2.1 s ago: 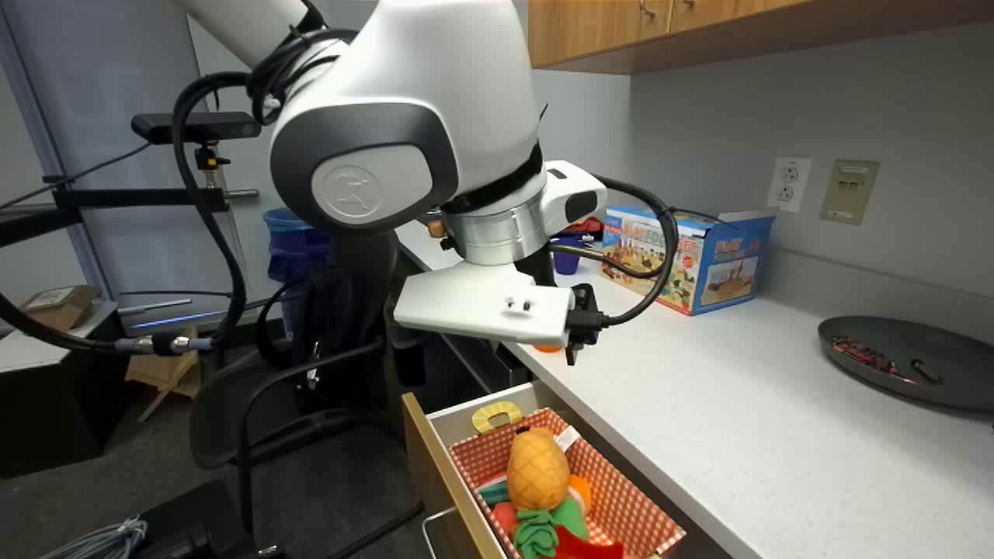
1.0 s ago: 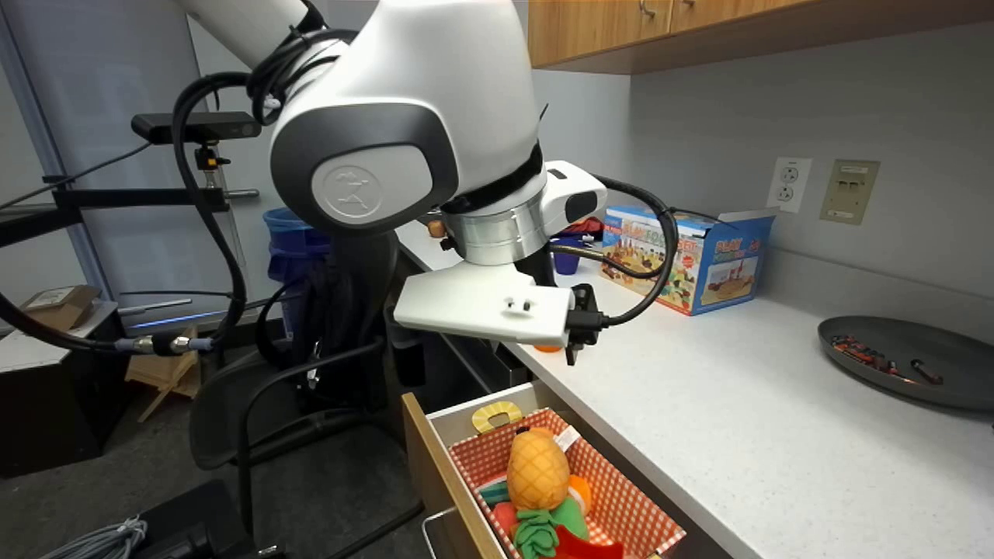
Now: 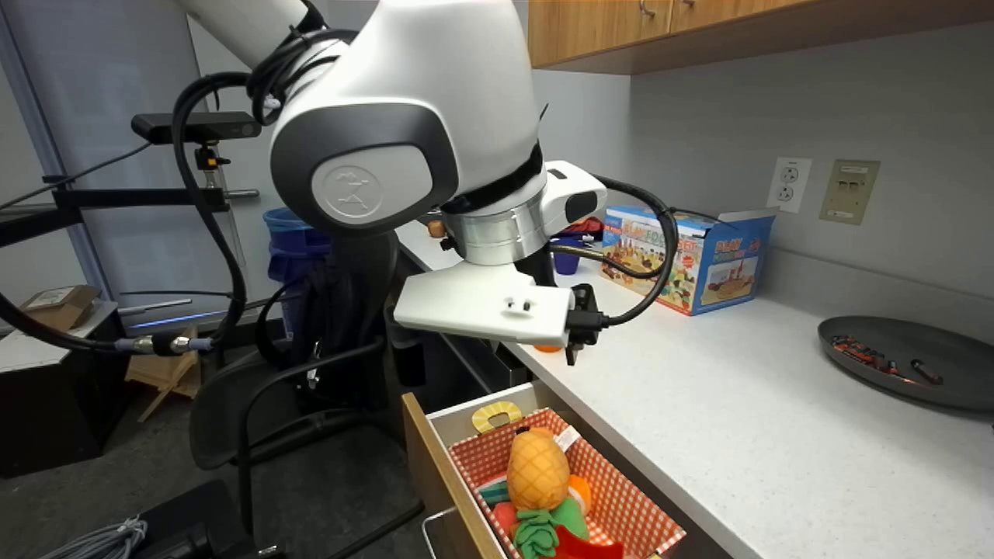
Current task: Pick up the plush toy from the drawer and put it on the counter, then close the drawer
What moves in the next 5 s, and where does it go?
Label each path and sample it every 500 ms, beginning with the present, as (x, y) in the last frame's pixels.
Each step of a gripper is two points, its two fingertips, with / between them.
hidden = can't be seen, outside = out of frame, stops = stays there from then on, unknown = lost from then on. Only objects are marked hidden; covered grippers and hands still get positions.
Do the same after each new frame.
plush pineapple toy: (537, 492) (537, 492) (537, 492) (537, 492) (537, 492) (539, 499) (552, 506) (563, 506) (546, 504) (561, 507) (571, 509)
gripper: (570, 358)/(498, 348) (579, 370)/(506, 356) (563, 415)/(497, 392) (568, 461)/(508, 430) (572, 468)/(516, 440) (567, 478)/(534, 460) (576, 487)/(561, 481) (583, 484)/(571, 480) (560, 482)/(548, 478) (558, 489)/(544, 487) (568, 490)/(554, 492)

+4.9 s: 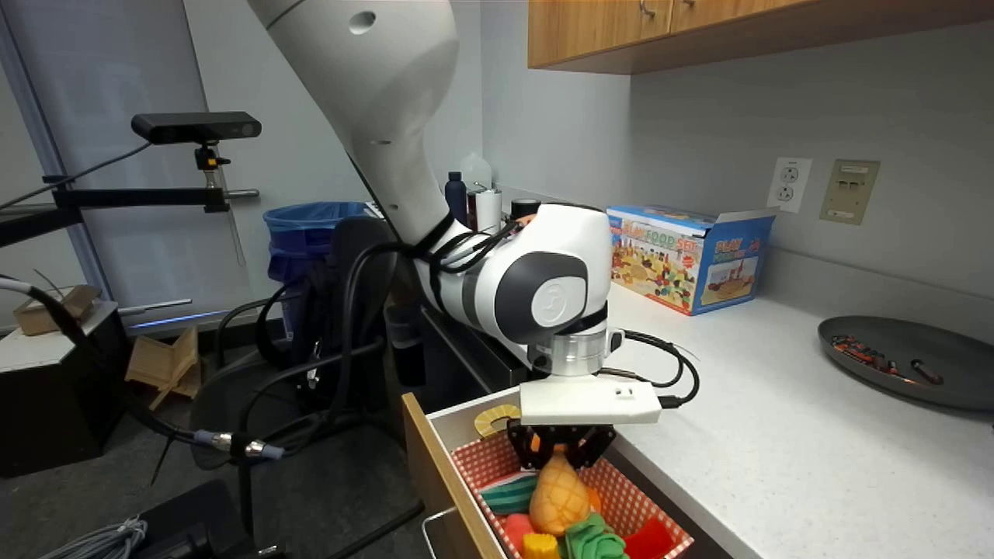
gripper: (564, 490)/(551, 490) (588, 486)/(547, 493) (563, 449)/(492, 439) (556, 449)/(485, 439) (558, 439)/(487, 450) (555, 436)/(489, 458) (549, 436)/(491, 467) (543, 440)/(510, 491) (532, 440)/(517, 496) (549, 443)/(537, 501) (558, 459)/(551, 516)

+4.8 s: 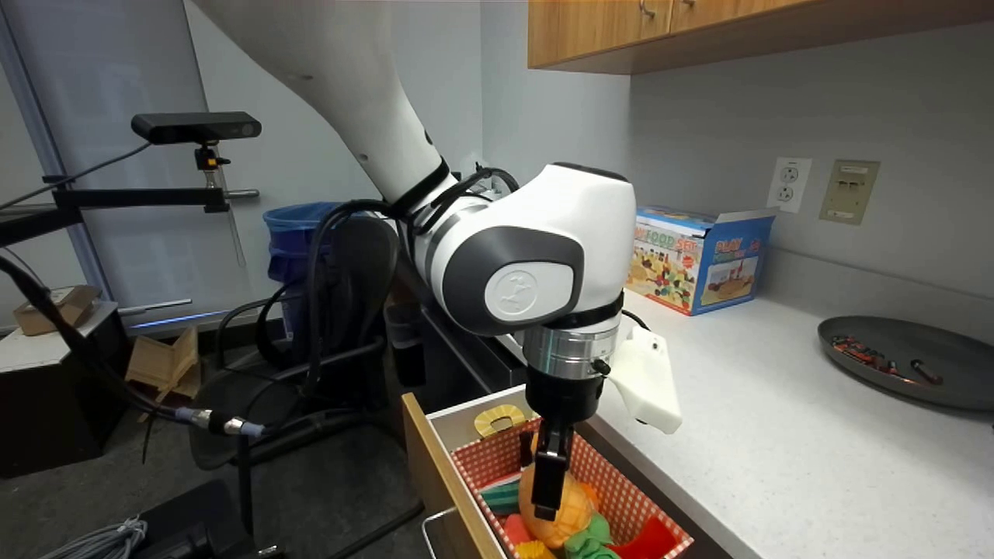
plush pineapple toy: (562, 511) (566, 515) (569, 515) (560, 486) (612, 387) (702, 365) (719, 381) (730, 400) (740, 416) stops
gripper: (555, 455)/(546, 514) (559, 460)/(554, 513) (568, 488)/(566, 512) (549, 454)/(548, 462) (596, 361)/(597, 366) (683, 335)/(686, 341) (699, 379)/(703, 391) (687, 345)/(699, 382) (621, 324)/(628, 360) (529, 357)/(522, 393) (457, 408)/(434, 450)

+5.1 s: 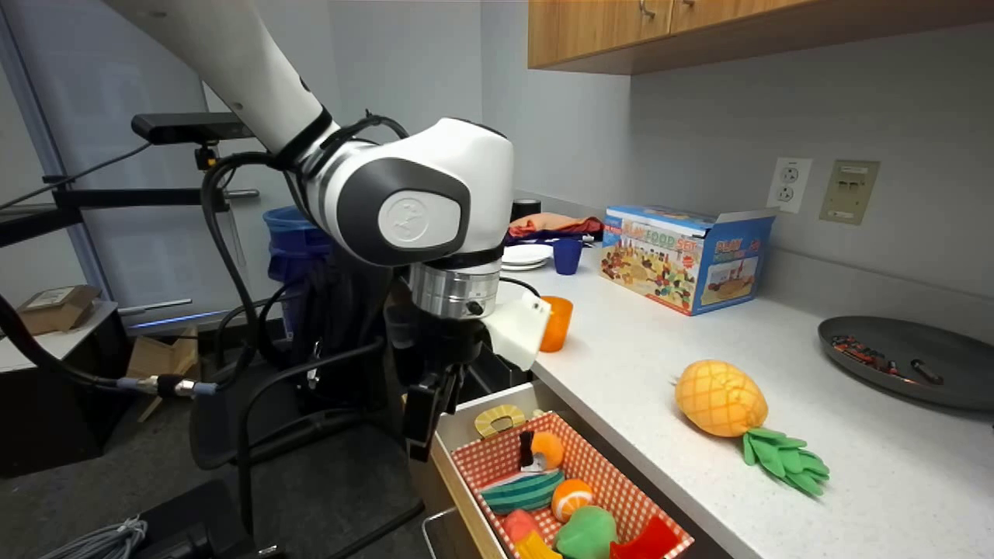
wooden drawer with metal handle: (528, 488) (528, 488) (528, 488) (532, 487) (551, 482) (570, 479) (588, 476) stops
red checkered basket of toy food: (567, 498) (567, 498) (567, 498) (571, 497) (590, 491) hidden hidden hidden hidden hidden hidden
gripper: (449, 413)/(425, 455) (406, 446)/(371, 494) (402, 481)/(359, 534) (433, 506)/outside (474, 503)/outside (526, 484)/(505, 536) (579, 459)/(569, 510) (559, 423)/(551, 469) (512, 370)/(502, 407) (481, 364)/(466, 400) (478, 364)/(462, 400)

